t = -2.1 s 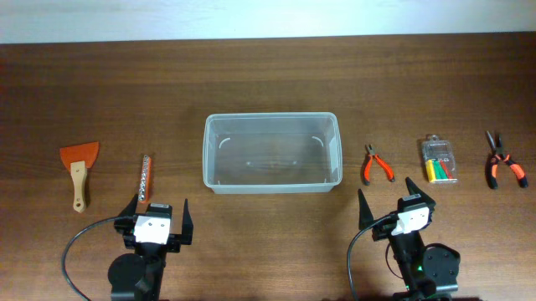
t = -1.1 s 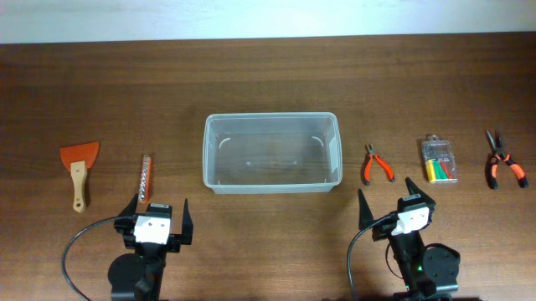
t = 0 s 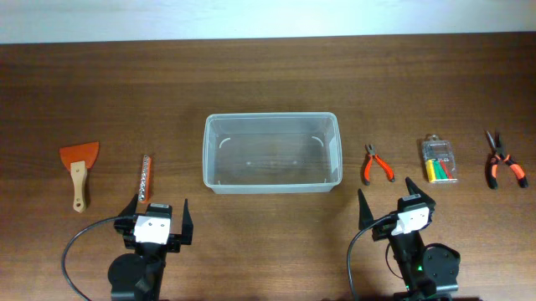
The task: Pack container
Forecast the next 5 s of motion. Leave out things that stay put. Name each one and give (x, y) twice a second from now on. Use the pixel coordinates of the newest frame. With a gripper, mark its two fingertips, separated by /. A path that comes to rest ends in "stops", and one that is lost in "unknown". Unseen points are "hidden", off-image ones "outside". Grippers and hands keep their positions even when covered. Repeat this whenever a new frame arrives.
robot's right gripper: (361, 191)/(404, 180) (361, 191)/(404, 180) (362, 189)/(406, 177) (384, 179)/(430, 176) (416, 181)/(473, 184) (409, 159)/(465, 144) (428, 147)/(472, 141) (433, 143)/(473, 140) (429, 123)/(468, 123) (492, 123)/outside (503, 136)/outside

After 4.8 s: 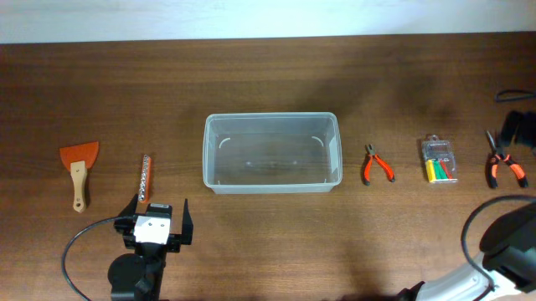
robot's right gripper: (499, 141)/outside (512, 123)/outside (512, 122)/outside (499, 136)/outside (484, 148)/(524, 160) (481, 150)/(520, 162) (475, 155)/(512, 167) (475, 155)/(513, 167) (477, 155)/(515, 168) (474, 158)/(512, 171) (472, 160)/(509, 173)

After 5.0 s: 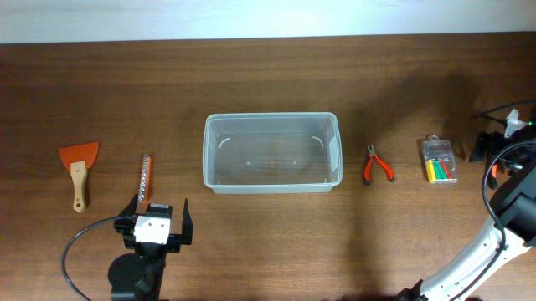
robot's right gripper: (472, 160)/(509, 173) (471, 162)/(508, 175) (471, 163)/(509, 175) (471, 163)/(509, 175) (471, 163)/(508, 176) (471, 163)/(508, 176) (470, 164)/(507, 177) (470, 164)/(507, 177) (478, 165)/(500, 173) (482, 166)/(496, 171) (485, 167)/(494, 170)

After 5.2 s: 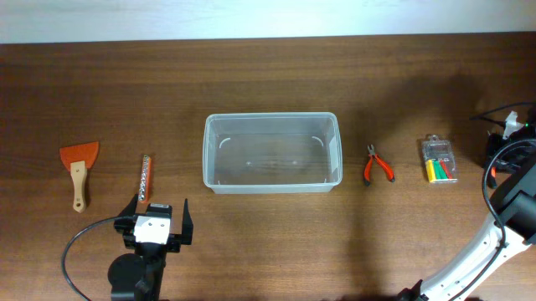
orange and black long-nose pliers: (504, 163) (503, 163) (502, 163) (504, 160) (500, 121) (437, 75) (341, 74) (289, 100) (278, 131) (269, 151) (270, 152)
robot's right gripper: (485, 167)/(494, 170) (488, 167)/(492, 169) (488, 168)/(491, 169) (490, 168)/(491, 169) (493, 127)/(493, 127) (429, 69)/(430, 69) (315, 81)/(315, 80) (269, 113)/(269, 113) (273, 155)/(273, 155) (272, 163)/(273, 162) (272, 164)/(273, 164)

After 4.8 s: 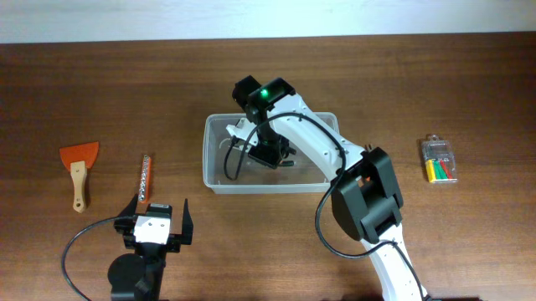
orange and black long-nose pliers: (267, 152) (276, 153) stops
robot's right gripper: (271, 163)/(271, 163) (280, 163)/(282, 160) (282, 172)/(291, 160) (270, 136)/(293, 105) (344, 90)/(388, 65) (387, 141)/(430, 123) (415, 131)/(456, 118) (428, 130)/(470, 120) (418, 145)/(457, 136) (418, 140)/(457, 131) (404, 150)/(439, 139)

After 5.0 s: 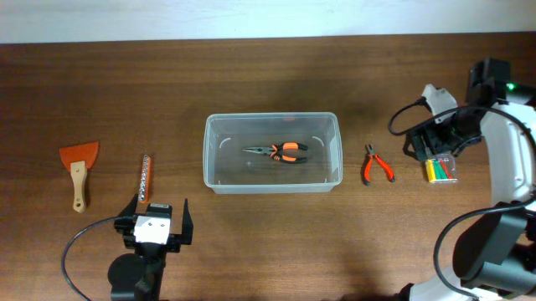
robot's right gripper: (404, 150)/(439, 139) (386, 158)/(417, 144) (385, 159)/(416, 145) (382, 161)/(411, 147) (383, 161)/(412, 146) (380, 167)/(409, 153) (380, 166)/(409, 153) (381, 167)/(410, 153) (377, 167)/(406, 153) (377, 168)/(406, 154) (376, 171)/(405, 158)

